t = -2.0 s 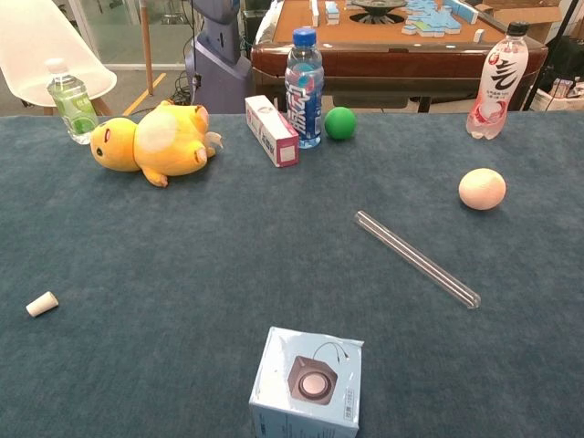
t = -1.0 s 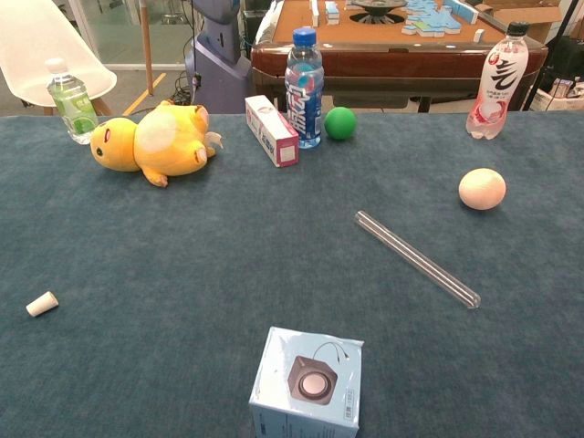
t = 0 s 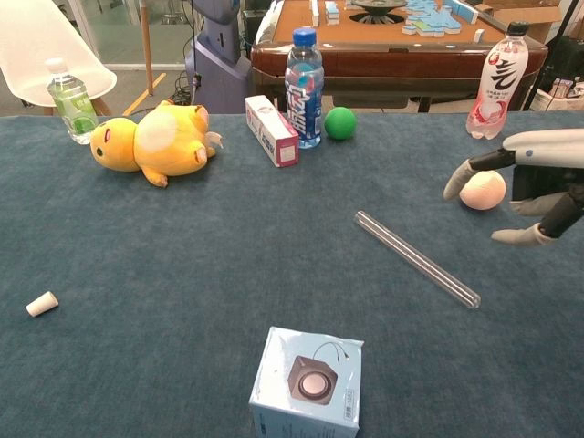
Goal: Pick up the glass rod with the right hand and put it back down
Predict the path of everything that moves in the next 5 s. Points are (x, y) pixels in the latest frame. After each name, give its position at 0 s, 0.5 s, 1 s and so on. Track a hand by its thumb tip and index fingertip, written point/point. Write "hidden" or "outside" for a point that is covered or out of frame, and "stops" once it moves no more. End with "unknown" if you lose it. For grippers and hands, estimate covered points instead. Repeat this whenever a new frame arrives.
clear glass test tube: (418, 259) (418, 259) (416, 260) (409, 264) (406, 268) (404, 267) (404, 257) (392, 248) (350, 220) (342, 235) (342, 236)
right robot hand: (493, 236)/(446, 198) (445, 235)/(413, 214) (420, 246)/(394, 229) (404, 261)/(380, 243) (410, 276)/(395, 251) (411, 279)/(402, 253) (405, 264)/(402, 251) (395, 253)/(391, 242) (354, 223)/(350, 214) (344, 241)/(339, 227) (335, 242)/(330, 229)

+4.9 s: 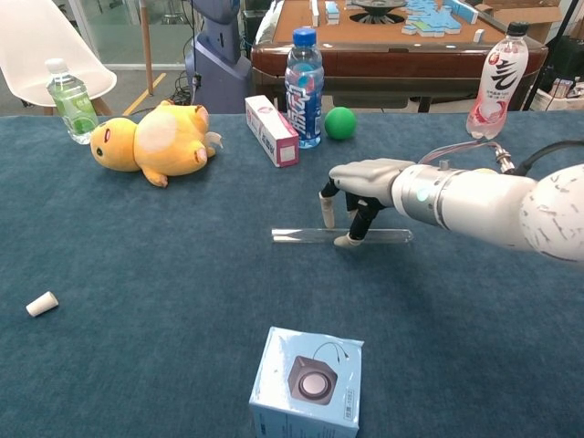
clear glass test tube: (342, 235) (343, 236) (344, 227) (365, 182) (417, 141) (440, 147) (448, 161) (451, 163) (450, 162) stops
small white stopper: (42, 304) (42, 304) (42, 304) (42, 304) (42, 304) (42, 304) (42, 304) (42, 304) (28, 307) (14, 312) (8, 317)
left robot hand: outside outside outside outside (0, 235)/(60, 205) (0, 277)/(58, 248) (0, 308)/(55, 285) (0, 316)/(60, 293) (0, 321)/(41, 297) (0, 324)/(22, 298) (0, 308)/(22, 278)
right robot hand: (335, 242)/(329, 228) (333, 244)/(331, 230) (332, 235)/(333, 222) (352, 188)/(354, 175) (404, 146)/(405, 134) (426, 153)/(427, 142) (434, 166)/(435, 155) (437, 168)/(437, 157) (436, 168)/(437, 156) (436, 166)/(437, 154) (438, 164)/(440, 152)

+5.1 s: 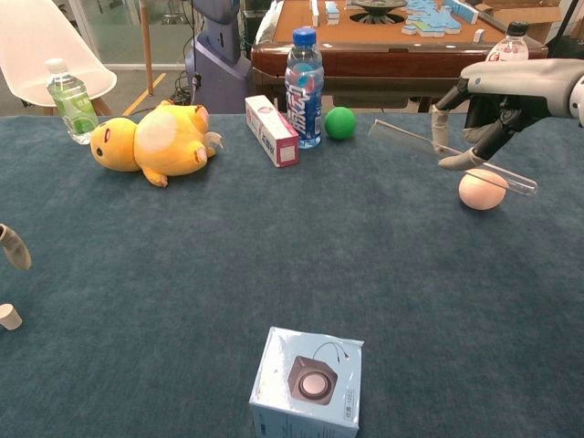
clear glass test tube: (454, 158) (454, 162) (454, 166) (459, 167) (462, 166) (464, 167) (463, 168) (435, 177) (367, 192) (264, 194) (213, 179)
small white stopper: (8, 317) (8, 317) (8, 317) (8, 317) (8, 317) (8, 317) (9, 314) (11, 267) (11, 162) (40, 95) (67, 95)
left robot hand: (0, 299)/(26, 267) (0, 308)/(18, 276) (0, 319)/(17, 291) (0, 324)/(16, 297) (0, 325)/(14, 301) (1, 324)/(16, 303) (3, 321)/(16, 302) (4, 275)/(15, 257) (0, 168)/(11, 155) (29, 99)/(42, 87) (57, 99)/(68, 86)
right robot hand: (439, 163)/(441, 151) (440, 167)/(442, 155) (439, 172)/(441, 160) (444, 172)/(446, 162) (448, 171)/(449, 160) (449, 172)/(451, 161) (449, 173)/(450, 162) (423, 182)/(424, 170) (357, 199)/(358, 185) (256, 203)/(260, 190) (206, 190)/(212, 175)

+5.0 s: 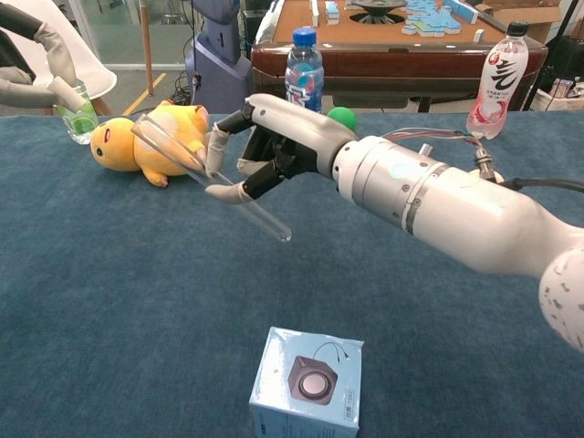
clear glass test tube: (213, 179) (198, 175) (191, 179) (184, 179) (181, 180) (177, 181) (183, 178) (236, 181) (330, 189) (351, 214) (346, 234)
small white stopper: (67, 95) (85, 96) (95, 101) (101, 103) (106, 109) (108, 109) (102, 115) (147, 149) (247, 186) (273, 218) (272, 238)
left robot hand: (57, 99)/(68, 86) (75, 99)/(87, 85) (85, 106)/(97, 90) (91, 109)/(103, 93) (96, 114)/(109, 99) (102, 116)/(113, 101) (98, 122)/(130, 100) (72, 134)/(119, 96) (19, 152)/(55, 109) (0, 168)/(18, 123) (0, 176)/(18, 132)
right robot hand: (206, 190)/(212, 175) (192, 185)/(198, 172) (184, 190)/(192, 176) (180, 189)/(187, 175) (175, 190)/(182, 177) (171, 190)/(178, 177) (174, 186)/(183, 173) (227, 190)/(232, 177) (318, 198)/(319, 185) (337, 223)/(338, 210) (334, 238)/(334, 226)

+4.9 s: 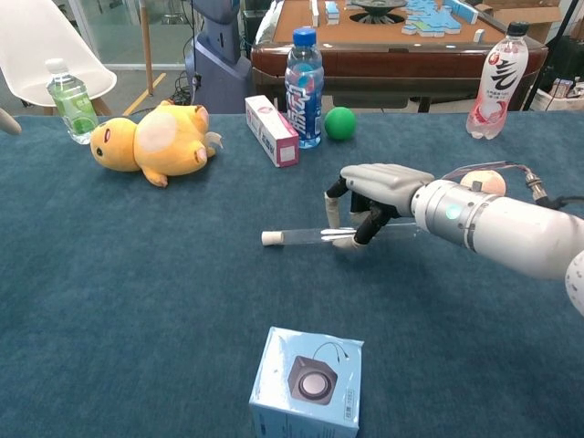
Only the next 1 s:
right robot hand: (333, 243)/(335, 230) (340, 217)/(330, 210) (451, 144)/(432, 138)

